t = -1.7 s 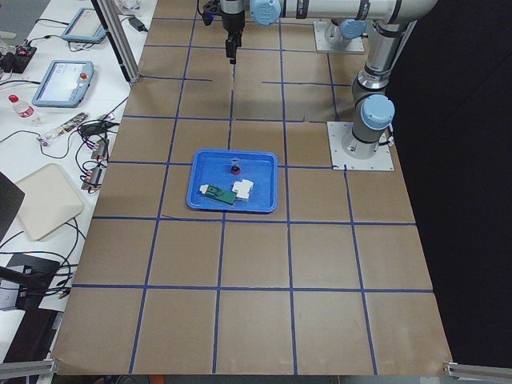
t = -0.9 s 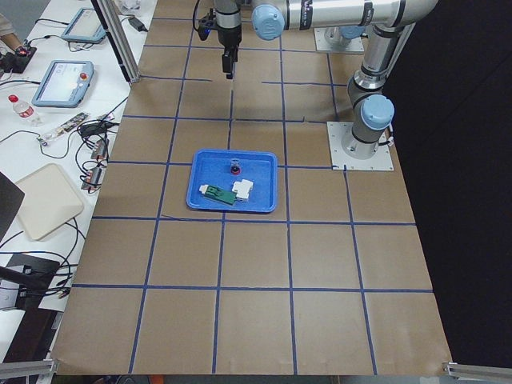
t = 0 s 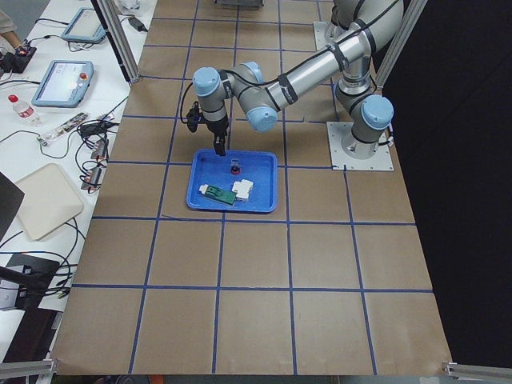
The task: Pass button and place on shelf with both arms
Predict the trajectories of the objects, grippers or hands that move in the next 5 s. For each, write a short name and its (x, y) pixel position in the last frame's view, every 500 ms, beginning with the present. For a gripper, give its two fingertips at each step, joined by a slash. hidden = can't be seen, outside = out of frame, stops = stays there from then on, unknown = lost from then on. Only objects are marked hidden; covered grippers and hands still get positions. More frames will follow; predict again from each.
robot's left gripper: (224, 155)/(225, 137) (230, 169)/(231, 150) (233, 169)/(233, 155) (233, 161)/(234, 153) (230, 120)/(229, 110) (228, 64)/(228, 53) (230, 28)/(229, 18) (230, 14)/(229, 3) (233, 9)/outside (234, 6)/outside (234, 5)/outside
robot's right gripper: outside outside outside outside outside outside outside outside outside outside/(242, 2) (223, 0)/(242, 3)

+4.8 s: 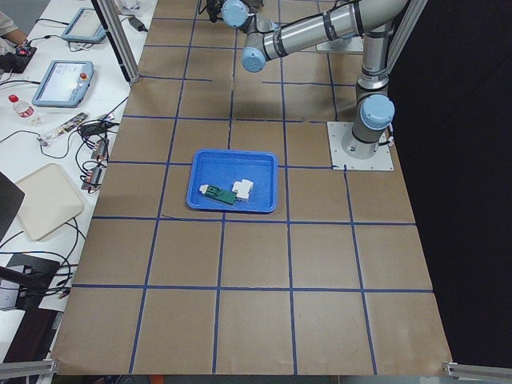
robot's left gripper: (234, 5)/outside (235, 5)/outside (235, 4)/outside (235, 4)/outside (236, 10)/outside (230, 12)/outside (223, 20)/outside (224, 32)/(214, 9) (232, 52)/(229, 34) (236, 61)/(239, 45) (235, 61)/(239, 46)
robot's right gripper: outside/(242, 3) (224, 2)/(244, 5) (226, 4)/(243, 7) (232, 8)/(238, 8) (234, 7)/(235, 7) (231, 3)/(232, 3) outside outside outside outside outside

